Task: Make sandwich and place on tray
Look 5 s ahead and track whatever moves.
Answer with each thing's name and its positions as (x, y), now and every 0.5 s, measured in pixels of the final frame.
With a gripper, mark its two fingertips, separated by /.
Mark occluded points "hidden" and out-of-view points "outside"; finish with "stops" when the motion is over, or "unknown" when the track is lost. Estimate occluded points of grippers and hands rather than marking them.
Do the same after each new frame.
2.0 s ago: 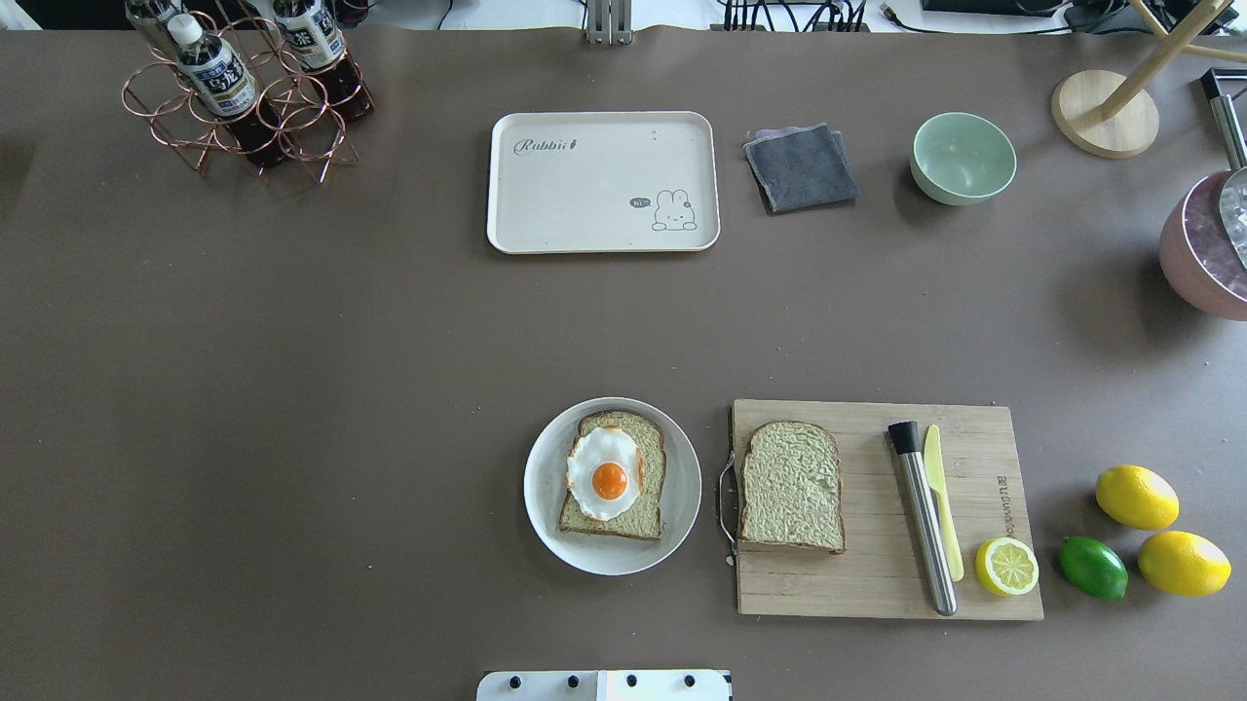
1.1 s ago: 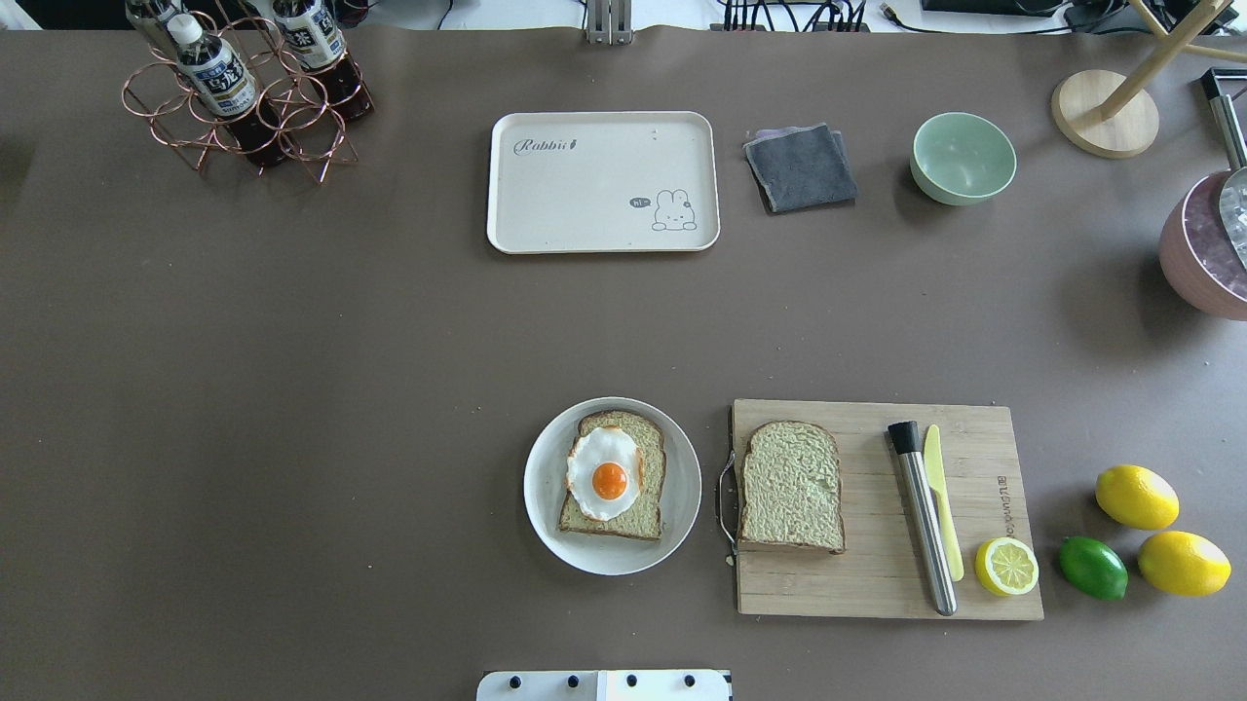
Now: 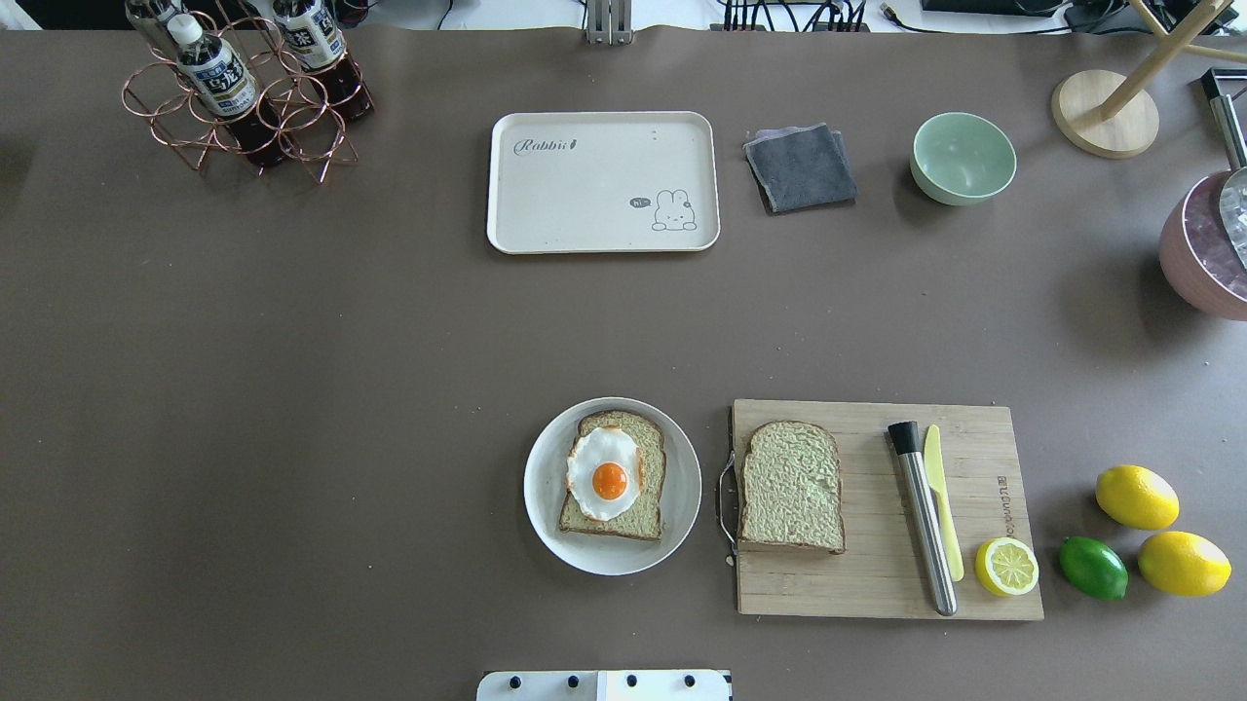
robot's left gripper: outside outside outside outside outside outside outside outside (8, 203)/(84, 194) (179, 244)/(249, 226) (271, 300)/(340, 284)
robot's right gripper: outside outside outside outside outside outside outside outside (1151, 136)/(1215, 124) (977, 170)/(1036, 175) (896, 264)/(953, 271)

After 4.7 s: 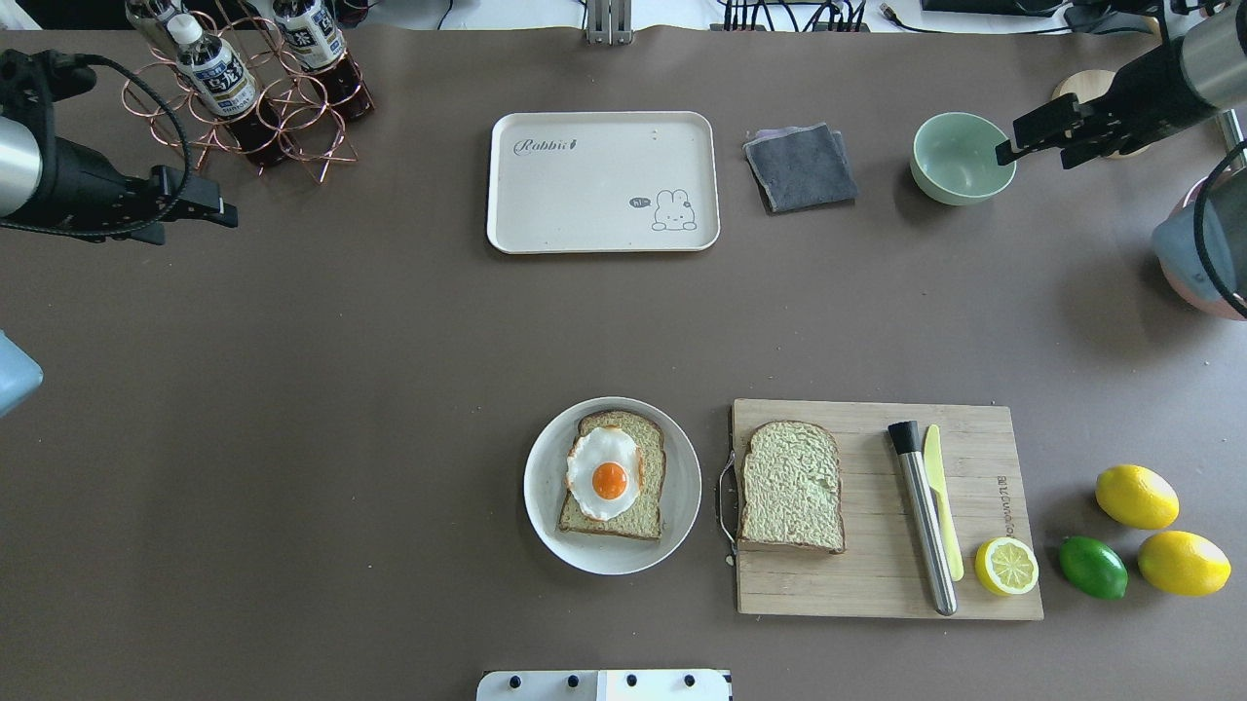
plain bread slice: (793, 487) (793, 487) (793, 487) (793, 487) (793, 487) (793, 487) (793, 487) (793, 487) (765, 473) (733, 456) (700, 448)
robot's left gripper: (214, 260)/(283, 241) (291, 319)/(360, 303) (326, 359)/(394, 344) (327, 355)/(394, 340) (326, 354)/(394, 339) (325, 354)/(393, 339) (322, 349)/(389, 334) (316, 351)/(384, 336) stops
robot's right gripper: (951, 194)/(1009, 202) (870, 294)/(928, 302) (795, 364)/(856, 373) (799, 413)/(861, 421) (794, 457)/(857, 461) (793, 474)/(855, 476) (801, 477)/(853, 479) (813, 486)/(827, 486) (814, 471)/(820, 472) (797, 451)/(802, 452) (719, 441)/(722, 441)

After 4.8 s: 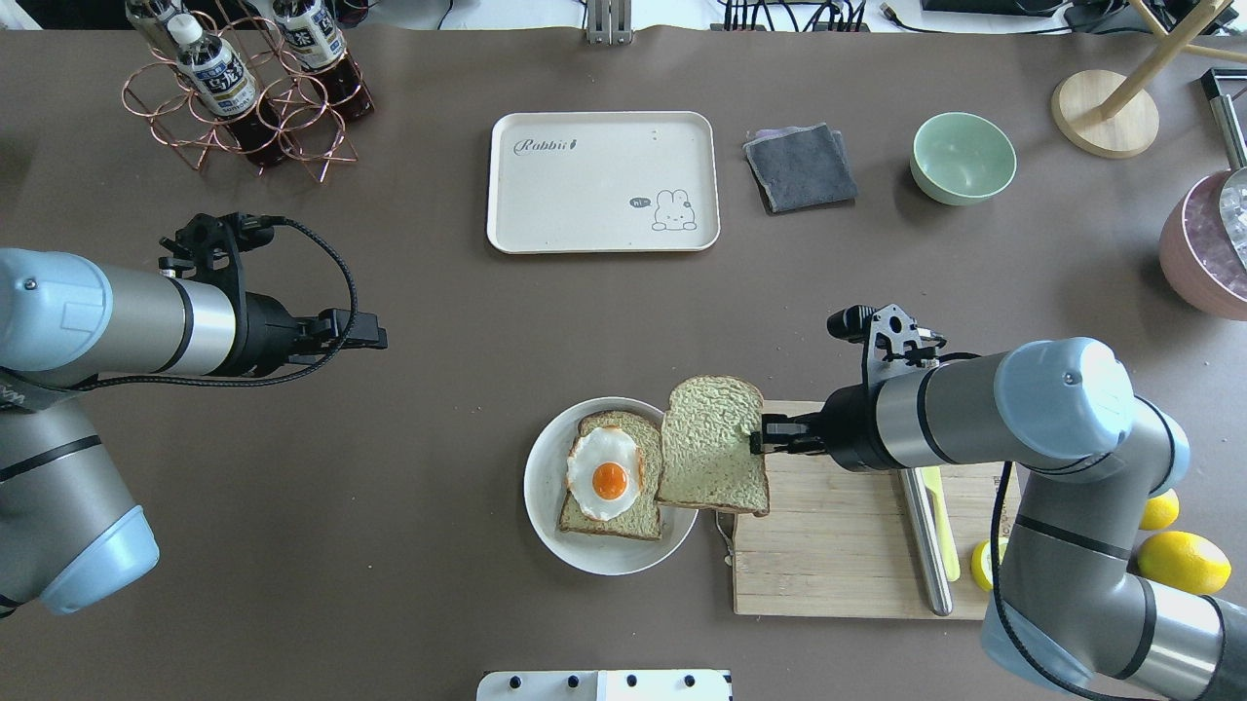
plain bread slice: (713, 446) (678, 451) (643, 457) (616, 462) (618, 463) (618, 463) (618, 463) (618, 463) (618, 463) (618, 463) (625, 453)
robot's left gripper: (309, 355)/(377, 340) (308, 357)/(376, 342) (310, 360)/(378, 345) (314, 361)/(381, 346) (344, 382)/(410, 367) (422, 444)/(487, 430) (478, 494)/(532, 485) (506, 497)/(540, 490) (523, 494)/(545, 490) (533, 489)/(540, 487) (535, 478)/(537, 478)
robot's right gripper: (748, 441)/(752, 442) (686, 454)/(690, 454) (655, 461)/(659, 461) (649, 453)/(663, 453) (651, 406)/(710, 415) (703, 350)/(769, 367) (734, 339)/(798, 357) stops

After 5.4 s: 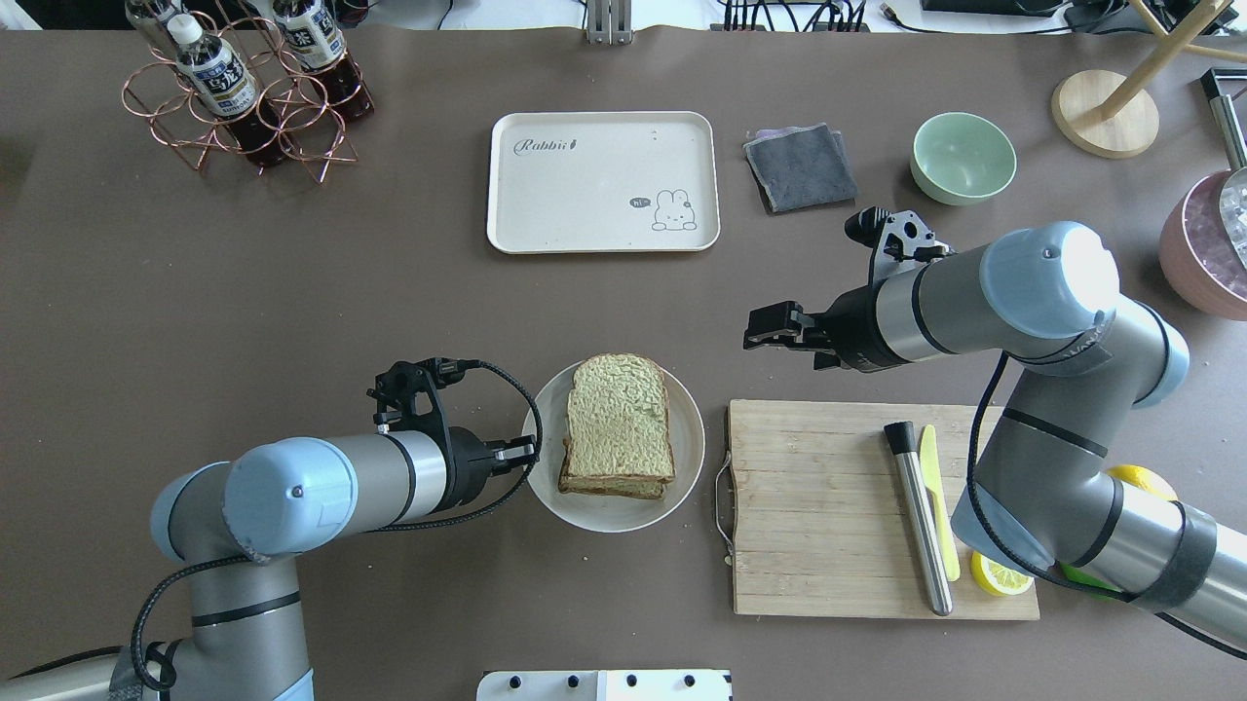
plain bread slice: (618, 419) (596, 353) (594, 256) (607, 180) (607, 149) stops
round white plate: (612, 444) (590, 379) (589, 285) (604, 205) (605, 171) stops
bread slice with egg topping: (614, 436) (592, 371) (592, 278) (607, 203) (609, 171) stops
robot's left gripper: (522, 441)/(524, 441) (501, 366)/(503, 365) (517, 260)/(518, 259) (540, 212)/(542, 211) (533, 212)/(535, 210) (518, 218)/(549, 189) (468, 197)/(512, 161) (294, 181)/(366, 156) (14, 114)/(116, 116) outside outside
robot's right gripper: (751, 342)/(815, 361) (792, 354)/(856, 373) (812, 356)/(875, 376) (816, 350)/(878, 370) (818, 340)/(879, 360) (818, 337)/(880, 358) (834, 320)/(895, 342) (943, 257)/(1012, 268) (1172, 213)/outside outside outside

